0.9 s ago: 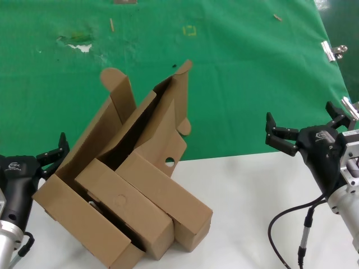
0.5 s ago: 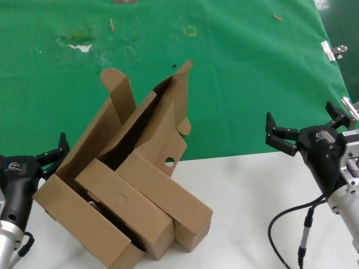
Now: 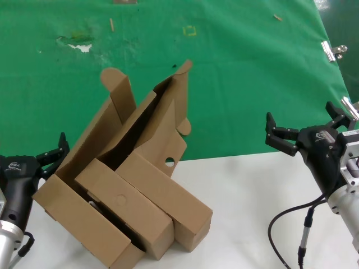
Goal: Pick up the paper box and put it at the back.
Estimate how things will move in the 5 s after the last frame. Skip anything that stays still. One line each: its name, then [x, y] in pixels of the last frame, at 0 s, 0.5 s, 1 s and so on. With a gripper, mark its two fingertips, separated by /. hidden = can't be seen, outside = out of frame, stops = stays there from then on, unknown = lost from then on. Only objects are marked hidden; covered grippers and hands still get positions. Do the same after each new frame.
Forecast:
open brown cardboard box: [167, 166] [167, 166] [167, 166] [167, 166] [167, 166] [168, 162] [212, 124] [269, 85] [251, 84] [229, 89] [231, 88]
robot's left gripper: outside/[60, 136] outside/[59, 135] [8, 132]/[50, 131] [19, 129]/[41, 129] [27, 128]/[34, 128] stops
robot's right gripper: [269, 116]/[328, 104] [269, 157]/[323, 124] [245, 239]/[266, 180] [211, 262]/[222, 201] [190, 265]/[198, 210] [188, 248]/[192, 220] [203, 221]/[205, 210] [255, 155]/[256, 152] [242, 143]/[243, 140] [231, 152]/[231, 149] [235, 148]/[235, 142]

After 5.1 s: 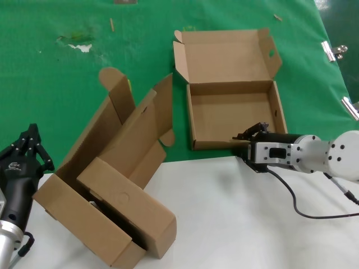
open brown cardboard box: [231, 89] [231, 89] [231, 89] [231, 90] [230, 89] [225, 96] stops
robot's right gripper: [236, 150]/[236, 143] [242, 158]/[243, 138] [238, 156]/[239, 133] [233, 154]/[233, 142] [236, 150]/[236, 147] [239, 154]/[239, 151] [235, 152]/[234, 140] [233, 160]/[231, 131] [253, 145]/[264, 94] [237, 137]/[259, 86] [230, 128]/[266, 78]

